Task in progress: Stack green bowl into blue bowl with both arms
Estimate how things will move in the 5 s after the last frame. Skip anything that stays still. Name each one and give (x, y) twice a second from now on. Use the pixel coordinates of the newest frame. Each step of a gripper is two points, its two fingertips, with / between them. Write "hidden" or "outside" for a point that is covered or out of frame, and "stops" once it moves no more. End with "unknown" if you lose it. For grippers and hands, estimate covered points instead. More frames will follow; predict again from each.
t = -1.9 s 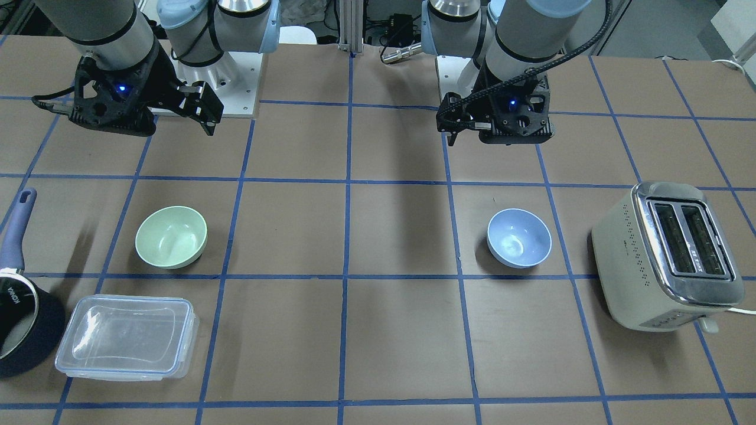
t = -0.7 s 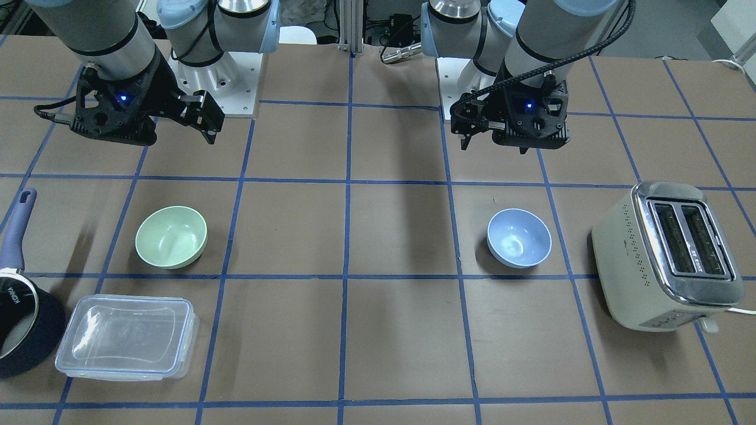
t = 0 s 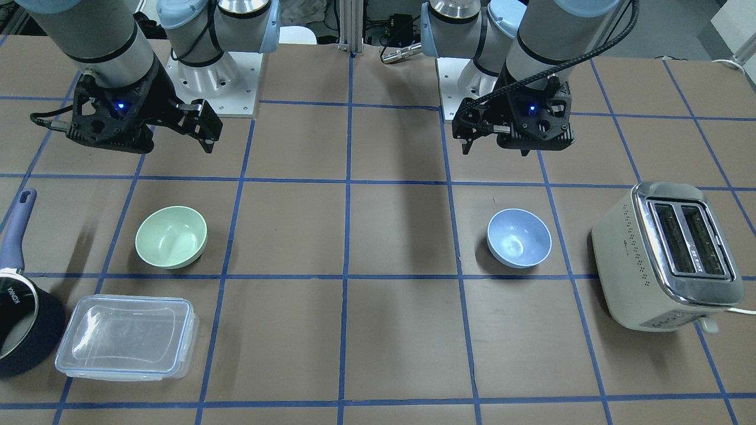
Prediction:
blue bowl: (519, 238) (519, 238) (519, 238) (519, 238) (519, 238) (519, 238) (520, 239) (523, 240) (505, 242) (436, 245) (367, 248)
robot's left gripper: (521, 150)/(468, 149) (525, 153)/(472, 151) (563, 192)/(514, 193) (571, 220)/(528, 223) (574, 230)/(533, 234) (564, 231)/(526, 232) (560, 231)/(530, 231) (549, 234)/(546, 234) (556, 241)/(554, 241) (477, 246)/(475, 246) (398, 248)/(396, 248)

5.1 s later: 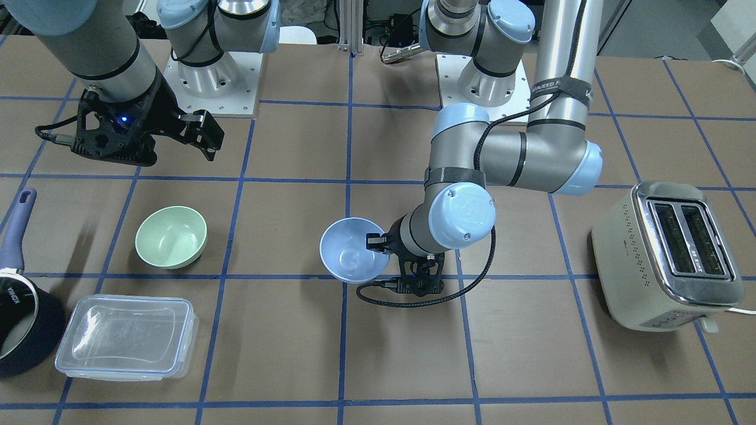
blue bowl: (353, 249) (348, 253) (344, 257) stops
green bowl: (171, 237) (171, 237) (171, 237) (171, 237) (171, 237) (171, 237) (164, 238) (154, 239) (144, 241) (187, 242) (250, 243)
robot's left gripper: (391, 248)/(389, 248) (375, 255)/(372, 255) (414, 260)/(378, 258) (489, 246)/(438, 243) (553, 225)/(496, 221) (560, 216)/(503, 212) (560, 216)/(504, 212) (560, 215)/(505, 212) (561, 214)/(505, 211) (560, 212)/(505, 209) (556, 210)/(501, 206)
robot's right gripper: (211, 156)/(156, 148) (211, 156)/(155, 148) (211, 156)/(156, 150) (209, 190)/(155, 182) (212, 233)/(163, 225) (218, 251)/(174, 240) (221, 246)/(181, 234) (197, 242)/(192, 241) (187, 244)/(185, 243) (234, 238)/(232, 237) (321, 246)/(319, 246)

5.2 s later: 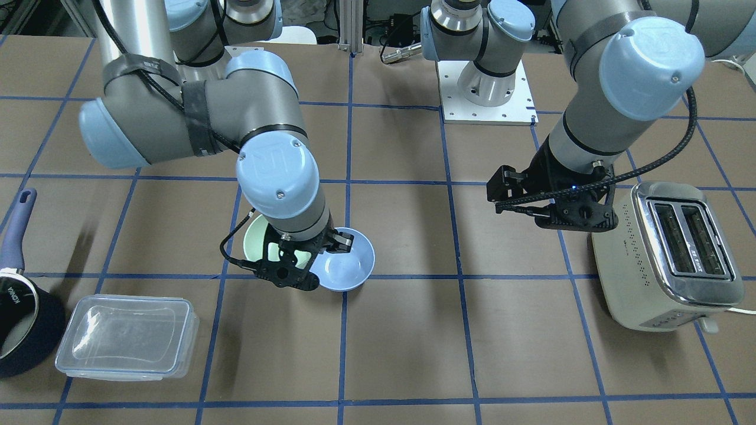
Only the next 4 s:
green bowl: (280, 243) (302, 247) (324, 252) (340, 255) stops
robot's left gripper: (554, 209)/(499, 206) (554, 209)/(499, 206) (554, 209)/(499, 206) (555, 209)/(500, 206) (535, 202)/(480, 203) (504, 182)/(449, 180) (505, 177)/(452, 170) (515, 160)/(460, 153) (517, 153)/(462, 149)
robot's right gripper: (344, 249)/(342, 248) (365, 242)/(363, 242) (373, 242)/(356, 238) (364, 246)/(318, 234) (263, 223)/(206, 215) (208, 181)/(146, 177) (211, 158)/(152, 155) (217, 151)/(162, 145) (216, 138)/(161, 133)

